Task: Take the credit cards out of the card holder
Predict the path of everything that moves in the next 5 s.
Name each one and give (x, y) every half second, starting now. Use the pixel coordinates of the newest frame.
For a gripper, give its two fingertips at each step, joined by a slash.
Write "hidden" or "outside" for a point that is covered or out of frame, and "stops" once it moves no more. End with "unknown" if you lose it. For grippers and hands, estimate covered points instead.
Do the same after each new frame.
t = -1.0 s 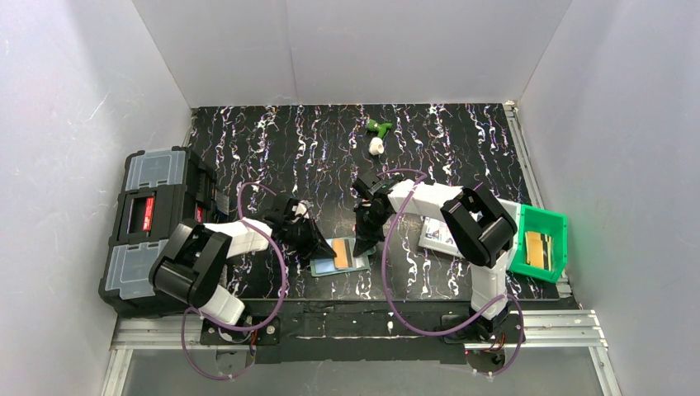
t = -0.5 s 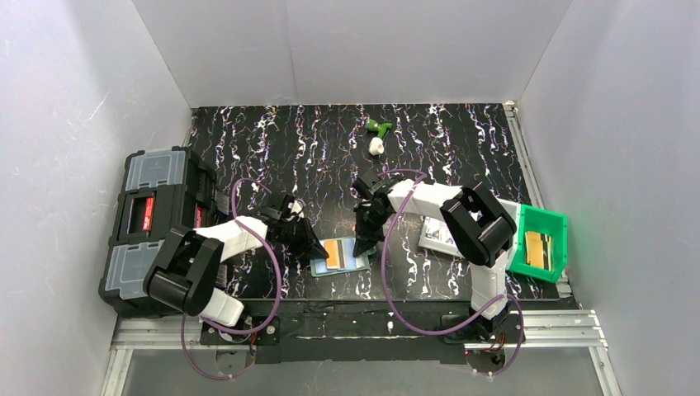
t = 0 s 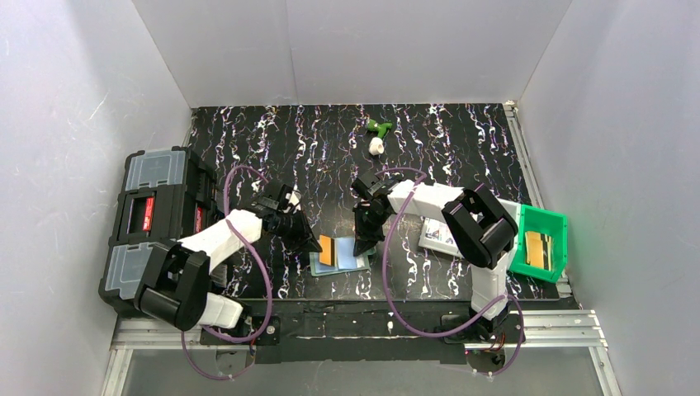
orange credit card: (326, 251) (320, 241) (335, 213) (348, 198) (357, 201) (405, 203) hidden hidden hidden hidden hidden
robot's left gripper: (321, 249)/(321, 249) (316, 239)/(316, 239) (328, 213)/(328, 213) (339, 200)/(339, 200) (335, 209)/(339, 204) (314, 219)/(334, 207) (310, 223)/(333, 213) (308, 225)/(332, 218) (308, 227)/(331, 221) (307, 232)/(330, 225) (300, 240)/(326, 231)
robot's right gripper: (355, 253)/(356, 254) (347, 242)/(365, 244) (346, 212)/(366, 221) (347, 203)/(354, 211) (354, 206)/(354, 206) (403, 208)/(403, 208) (490, 229)/(490, 229) (530, 238)/(530, 238) (537, 237)/(537, 237) (530, 232)/(537, 236) (506, 212)/(527, 222)

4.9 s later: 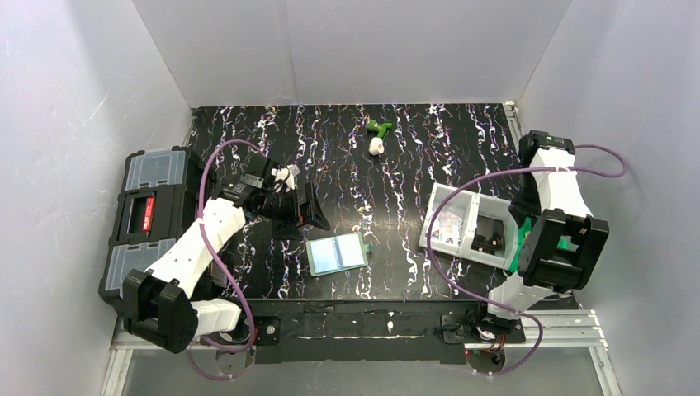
robot's left gripper: (305, 235)/(329, 228) (294, 259)/(315, 250) (302, 263)/(316, 256) (305, 261)/(317, 255) (314, 260)/(317, 258) (318, 246)/(318, 246) (336, 241)/(336, 241) (344, 247)/(346, 246) (344, 249)/(344, 249) (343, 249)/(343, 249) (340, 230)/(340, 230)
robot's right gripper: (521, 227)/(534, 233) (431, 197)/(455, 204) (373, 236)/(394, 235) (367, 248)/(379, 247) (372, 251)/(373, 251) (370, 252)/(372, 252) (366, 253)/(367, 253) (364, 250)/(368, 249) (358, 242)/(364, 242) (349, 247)/(353, 248) (351, 245)/(355, 245)

